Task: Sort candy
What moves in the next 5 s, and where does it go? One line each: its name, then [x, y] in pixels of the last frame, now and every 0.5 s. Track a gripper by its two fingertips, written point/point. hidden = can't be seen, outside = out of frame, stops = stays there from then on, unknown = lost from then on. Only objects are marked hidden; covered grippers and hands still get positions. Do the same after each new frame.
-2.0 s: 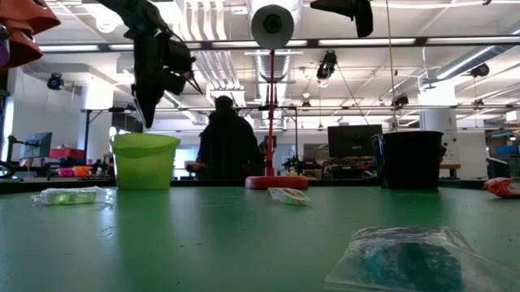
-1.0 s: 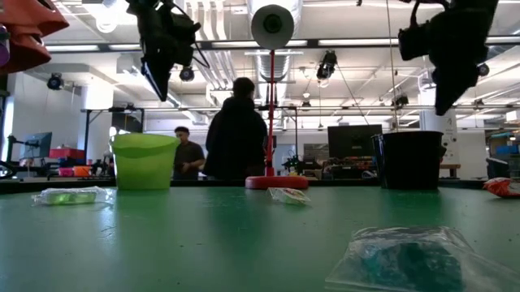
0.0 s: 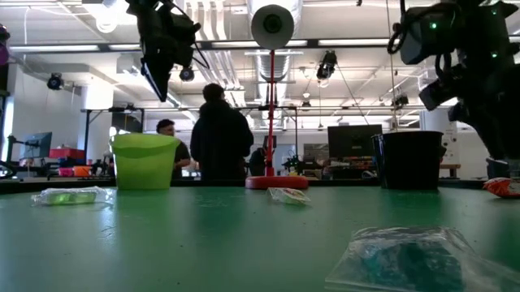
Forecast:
red wrapped candy: [504, 187] [504, 187] [507, 187] [506, 187] [459, 153] [391, 95] [318, 33] [292, 23] [280, 23] [268, 23] [263, 23]
robot's left gripper: [163, 100]/[164, 97] [163, 100]/[164, 97] [164, 100]/[165, 97] [164, 100]/[165, 97] [162, 99]/[162, 96] [191, 75]/[189, 66] [241, 43]/[238, 30] [261, 18]/[258, 3] [264, 23]/[260, 8] [264, 20]/[260, 4] [265, 27]/[264, 16]
robot's right gripper: [517, 156]/[503, 158] outside/[518, 174] outside outside [513, 180]/[513, 180] [383, 108]/[383, 108] [320, 38]/[320, 38] [282, 33]/[282, 33] [269, 35]/[269, 35] stops

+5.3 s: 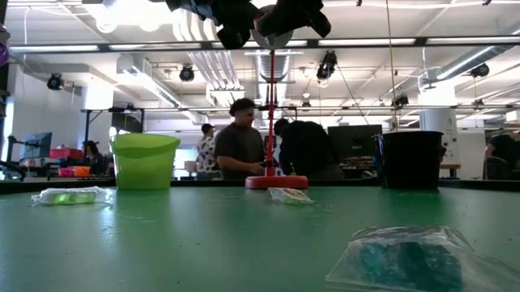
red wrapped candy: [262, 23] [261, 24] [233, 44] [167, 39] [106, 18] hidden hidden hidden hidden hidden hidden
robot's left gripper: [263, 25]/[262, 21] [263, 26]/[262, 24] [237, 42]/[236, 40] [172, 31]/[171, 30] outside outside outside outside [92, 2]/outside outside outside
robot's right gripper: [265, 33]/[265, 33] [261, 29]/[266, 35] [264, 25]/[272, 34] [269, 29]/[277, 37] [275, 35]/[282, 42] [281, 39]/[287, 47] [281, 39]/[287, 47] [293, 47]/[298, 56] [299, 81]/[310, 91] [296, 110]/[312, 120] [271, 139]/[290, 150]

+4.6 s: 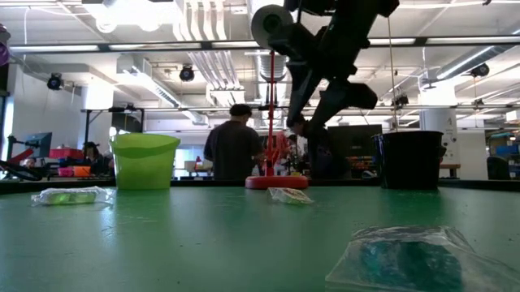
green candy in printed wrapper: [289, 196] [289, 196] [290, 192] [287, 190] [254, 146] [220, 82] [218, 57] [225, 54] [222, 49] [219, 45] [221, 43]
robot's left gripper: outside outside outside outside outside [121, 21]/[122, 19] [153, 41]/[155, 37] [188, 43]/[188, 31] [211, 54]/[212, 43] [220, 54]/[223, 44] [224, 52]/[225, 48]
robot's right gripper: [293, 119]/[310, 129] [269, 147]/[290, 157] [282, 187]/[306, 193] [293, 198]/[303, 200] [272, 163]/[273, 163] [216, 75]/[216, 75] [231, 64]/[231, 64] [238, 67]/[238, 67] [229, 54]/[229, 55] [230, 54]/[230, 54] [231, 49]/[231, 49]

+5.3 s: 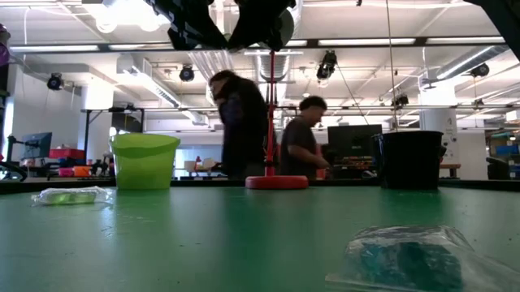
green candy in printed wrapper: [221, 42] [222, 41] [219, 38] [185, 68] [151, 105] [144, 119] hidden hidden hidden hidden hidden
robot's left gripper: [226, 46]/[226, 46] [226, 43]/[226, 43] [216, 39]/[216, 39] [178, 65]/[178, 65] [144, 101]/[144, 101] [128, 119]/[128, 119] [134, 116]/[135, 116] [130, 105]/[131, 101] [123, 90]/[121, 82] [121, 128]/[117, 122] [105, 144]/[102, 137]
robot's right gripper: [231, 48]/[231, 48] [229, 46]/[231, 50] [232, 53]/[239, 59] [247, 63]/[253, 69] [250, 65]/[256, 71] [255, 68]/[261, 73] [255, 69]/[262, 74] [259, 77]/[265, 82] [259, 77]/[264, 82] [279, 84]/[283, 88] [280, 84]/[284, 88]

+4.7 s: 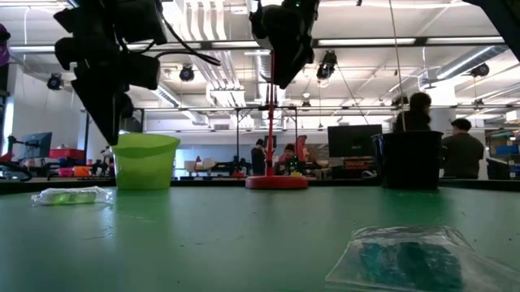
green candy in clear wrapper: [72, 196] [72, 196] [72, 196] [73, 196] [82, 189] [109, 159] [132, 131] [142, 111] [143, 108] hidden hidden
robot's left gripper: [113, 142]/[109, 136] [90, 152]/[89, 145] [84, 164]/[85, 157] [83, 203]/[83, 201] [88, 201]/[88, 200] [99, 178]/[99, 178] [139, 129]/[139, 129] [150, 110]/[150, 110] [151, 106]/[151, 106] [147, 108]/[149, 108] [136, 102]/[139, 99]
robot's right gripper: [279, 84]/[283, 88] [287, 86]/[292, 90] [289, 86]/[295, 90] [290, 86]/[296, 90] [297, 87]/[302, 91] [298, 88]/[302, 91] [304, 97]/[307, 100] [300, 113]/[304, 115] [303, 118]/[307, 120] [303, 118]/[308, 120] [324, 124]/[330, 126]

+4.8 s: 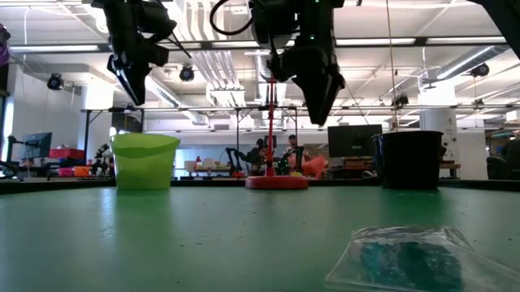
blue candy in clear wrapper: [414, 263] [414, 263] [414, 263] [414, 263] [414, 263] [414, 263] [414, 262] [418, 259] [399, 223] [263, 104] [224, 61]
robot's left gripper: [139, 105]/[142, 104] [128, 95]/[130, 92] [129, 82]/[129, 79] [129, 78]/[130, 75] [129, 76]/[128, 74] [129, 76]/[128, 73] [129, 77]/[129, 74] [129, 77]/[129, 75] [129, 77]/[129, 75] [129, 67]/[126, 60] [143, 58]/[139, 46]
robot's right gripper: [316, 122]/[322, 124] [330, 114]/[339, 119] [331, 93]/[356, 100] [284, 67]/[320, 85] [281, 101]/[348, 130] [376, 127]/[474, 149] [375, 185]/[481, 211] [357, 264]/outside [390, 265]/[394, 266] [256, 90]/[257, 90] [231, 59]/[232, 60]

